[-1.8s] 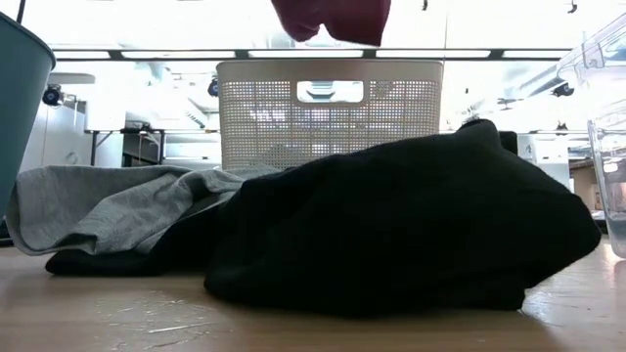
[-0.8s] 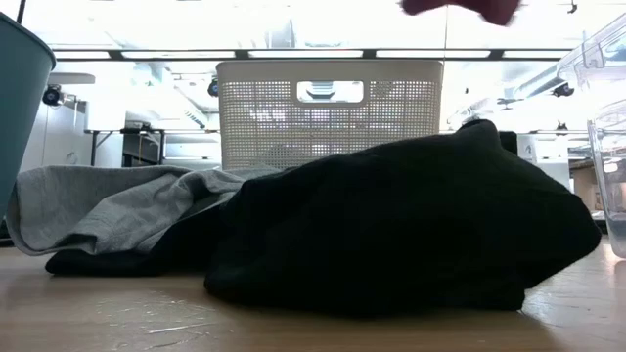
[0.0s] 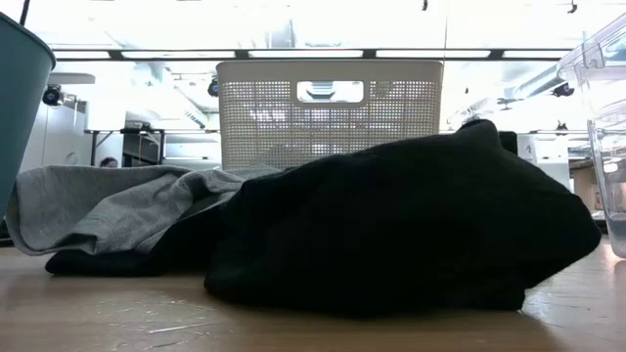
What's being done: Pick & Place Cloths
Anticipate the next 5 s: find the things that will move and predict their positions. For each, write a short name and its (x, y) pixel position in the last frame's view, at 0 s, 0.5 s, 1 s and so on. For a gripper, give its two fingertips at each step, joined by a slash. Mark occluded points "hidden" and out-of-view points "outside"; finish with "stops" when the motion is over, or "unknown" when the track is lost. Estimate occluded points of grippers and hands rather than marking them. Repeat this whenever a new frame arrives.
robot's left gripper: outside outside outside outside (186, 40)/(199, 30) (148, 102)/(163, 93) (136, 162)/(153, 157) (159, 185)/(176, 180) (157, 212)/(173, 209) (160, 189)/(160, 189) (130, 70)/(131, 69)

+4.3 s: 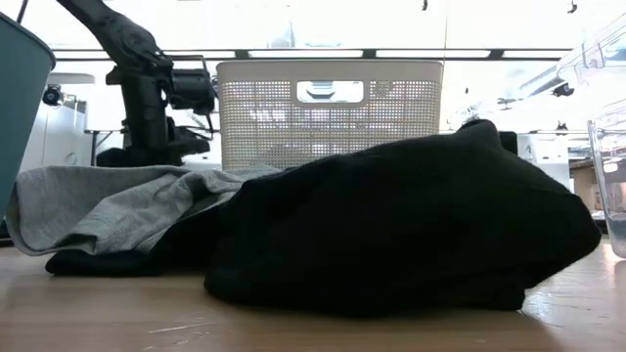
white sock: hidden hidden hidden (84, 9) (147, 5) hidden hidden hidden hidden hidden hidden
robot's left gripper: (166, 204)/(167, 204) (144, 131)/(144, 131) outside outside outside outside outside (41, 2)/outside (146, 56)/(160, 38) (160, 105)/(176, 97) (144, 171)/(161, 168)

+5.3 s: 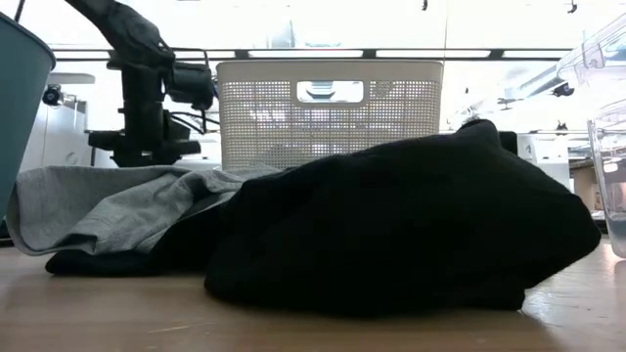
white cloth: hidden hidden hidden hidden (130, 146) (71, 76) (12, 6) (116, 20) (119, 15) hidden hidden
robot's left gripper: (144, 193)/(159, 194) (149, 215)/(162, 219) (164, 223)/(166, 223) (178, 185)/(178, 184) (143, 115)/(143, 114) outside outside outside outside outside outside

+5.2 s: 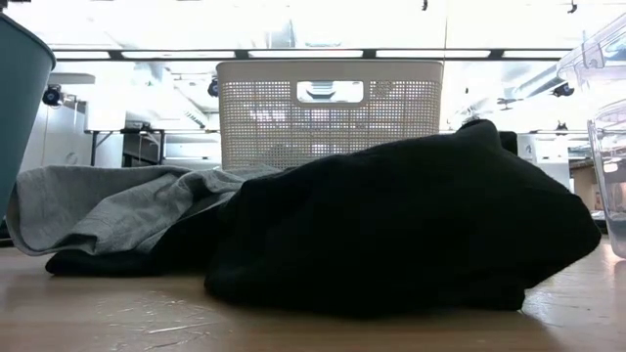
gray cloth: (142, 207) (142, 207) (142, 207) (142, 207) (142, 208) (143, 211) (161, 187) (245, 70) (315, 5) (328, 1) (361, 1)
robot's left gripper: outside outside outside outside (188, 111)/(202, 82) (173, 181)/(187, 169) (185, 168)/(185, 167) outside outside outside outside

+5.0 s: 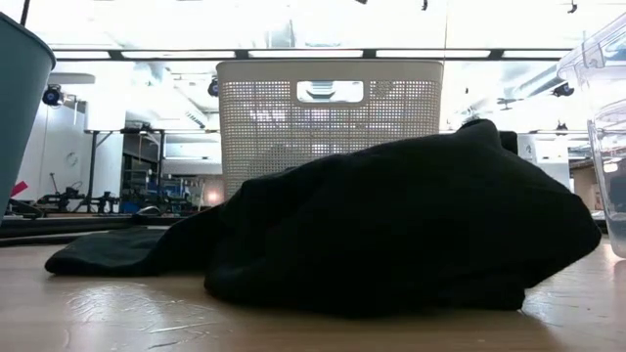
gray cloth: (361, 1) (443, 2) (525, 4) (606, 5) hidden hidden hidden hidden hidden hidden hidden
clear plastic bin: (606, 135) (606, 135) (606, 135) (606, 135) (609, 103) (612, 70) (614, 51) stops
robot's left gripper: outside outside outside outside outside outside outside outside (231, 83)/(208, 57) (199, 169)/(187, 157) (135, 238)/(124, 234)

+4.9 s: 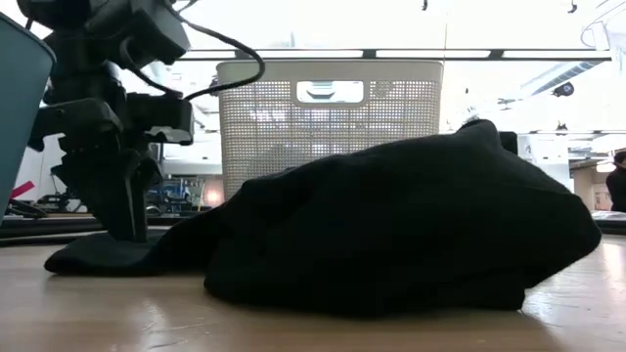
black garment: (377, 229) (377, 229) (371, 222) (387, 201) (426, 186) (401, 204) (393, 209) (393, 209) (390, 215) (381, 173) (369, 132)
robot's left gripper: (139, 232)/(129, 226) (134, 242)/(132, 242) (197, 159)/(197, 159) outside outside outside outside outside outside outside outside
robot's right gripper: outside outside outside outside outside outside/(389, 1) outside/(416, 60) (431, 73)/(409, 125) (446, 229)/(421, 241) (407, 129)/(406, 133) outside

